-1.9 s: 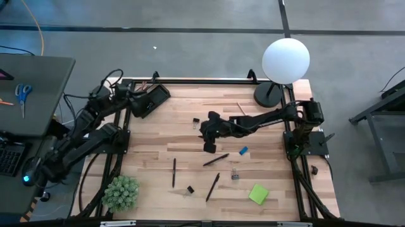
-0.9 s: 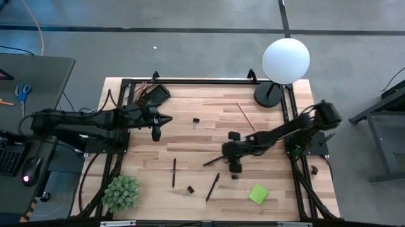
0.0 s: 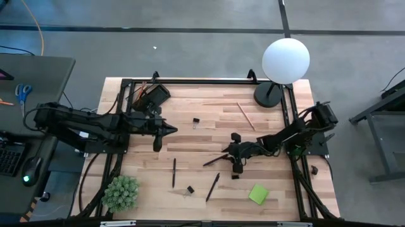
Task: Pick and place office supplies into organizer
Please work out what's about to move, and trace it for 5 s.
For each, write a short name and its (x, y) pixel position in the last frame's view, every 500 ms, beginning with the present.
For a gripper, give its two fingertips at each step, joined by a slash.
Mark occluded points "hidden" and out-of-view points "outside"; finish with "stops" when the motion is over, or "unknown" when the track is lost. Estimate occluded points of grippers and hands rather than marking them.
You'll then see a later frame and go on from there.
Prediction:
dark pen: (216, 160) (216, 160) (216, 155) (218, 150) (204, 141) (200, 139) (199, 138) (199, 139) (199, 140) (199, 141) (204, 144)
robot's left gripper: (178, 130)/(178, 131) (179, 131)/(179, 131) (179, 131)/(179, 131) (180, 144)/(180, 145) (193, 138)/(192, 143) (196, 137)/(195, 145) (198, 137)/(197, 143) (197, 136)/(197, 142) (197, 138)/(197, 144) stops
robot's right gripper: (221, 158)/(221, 153) (221, 159)/(221, 155) (221, 158)/(221, 156) (222, 151)/(222, 150) (212, 141)/(212, 141) (205, 143)/(206, 142) (204, 140)/(204, 139) (203, 142)/(203, 142) (203, 144)/(203, 143) (203, 142)/(203, 142) (205, 144)/(206, 140)

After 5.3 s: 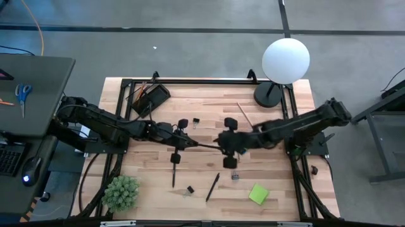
dark pen: (207, 146) (185, 129) (156, 99) (143, 86) (140, 84) (138, 81) (139, 84) (139, 88) (140, 89) stops
robot's left gripper: (198, 146)/(198, 146) (185, 131)/(185, 131) (154, 100)/(154, 100) (141, 91)/(142, 91) (137, 87)/(137, 88) (138, 88)/(138, 89) (138, 88)/(139, 89) (139, 88)/(140, 89) (143, 87)/(144, 87) (146, 86)/(148, 88) (159, 99)/(160, 102)

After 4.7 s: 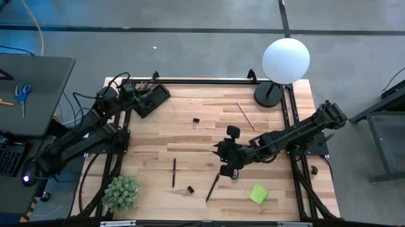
robot's left gripper: (152, 90)/(154, 92) (162, 104)/(163, 107) (168, 115)/(168, 119) (168, 117)/(168, 121) (168, 119)/(168, 122) (168, 120)/(168, 124) stops
robot's right gripper: (213, 151)/(213, 146) (206, 150)/(207, 146) (211, 144)/(212, 140) (238, 153)/(238, 149) (243, 152)/(241, 146) (247, 153)/(245, 145) (246, 154)/(245, 147) (246, 155)/(246, 149) stops

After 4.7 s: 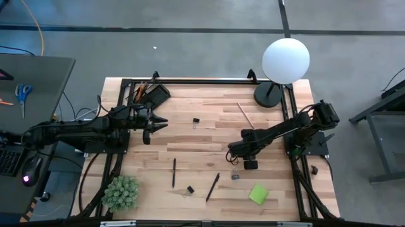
blue eraser: hidden hidden hidden hidden hidden (191, 128) (181, 126) stops
robot's left gripper: (168, 122)/(168, 125) (168, 122)/(168, 125) (168, 122)/(168, 125) (168, 122)/(168, 125) (168, 122)/(168, 125) (169, 126)/(168, 130) (173, 126)/(173, 130) (177, 126)/(177, 130) stops
robot's right gripper: (246, 154)/(246, 149) (246, 156)/(246, 150) (245, 155)/(245, 152) (239, 154)/(239, 154) (211, 141)/(211, 141) (188, 128)/(188, 128) (181, 124)/(181, 124) stops

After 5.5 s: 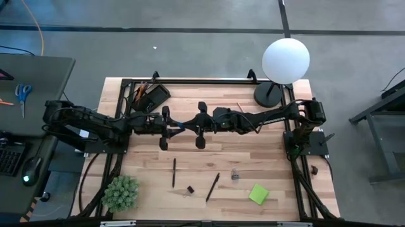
blue eraser: (180, 125) (180, 126) (178, 126) (168, 120) (163, 105) (168, 97) hidden hidden hidden hidden hidden
robot's left gripper: (186, 126)/(186, 130) (186, 128)/(186, 129) (185, 128)/(185, 128) (170, 122)/(170, 122) (149, 109)/(149, 110) (143, 111)/(143, 112) (140, 110)/(142, 112) (138, 108)/(144, 113) (161, 112)/(162, 116) (159, 111)/(158, 118) (162, 109)/(158, 116)
robot's right gripper: (182, 125)/(182, 125) (182, 125)/(182, 125) (184, 129)/(185, 128) (194, 137)/(194, 135) (197, 155)/(197, 153) (200, 159)/(199, 157) (201, 159)/(200, 157) (202, 161)/(201, 159) (204, 162)/(203, 160) (206, 164)/(205, 162) (210, 170)/(209, 168)

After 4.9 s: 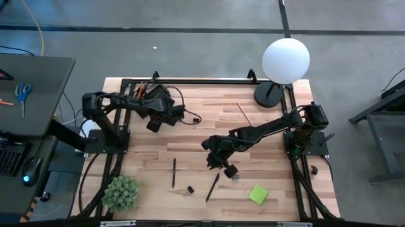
robot's left gripper: (162, 109)/(158, 116) (159, 111)/(155, 118) (160, 113)/(158, 116) (156, 111)/(155, 114) (146, 108)/(145, 109) (164, 104)/(160, 110) (167, 109)/(163, 115) (165, 110)/(162, 114) (163, 110)/(160, 115) (162, 112)/(161, 113) (153, 110)/(153, 113)
robot's right gripper: (209, 169)/(208, 167) (211, 170)/(210, 168) (210, 170)/(208, 168) (210, 170)/(209, 168) (211, 173)/(210, 171) (212, 173)/(210, 172) (213, 175)/(211, 174) (214, 178)/(213, 177) stops

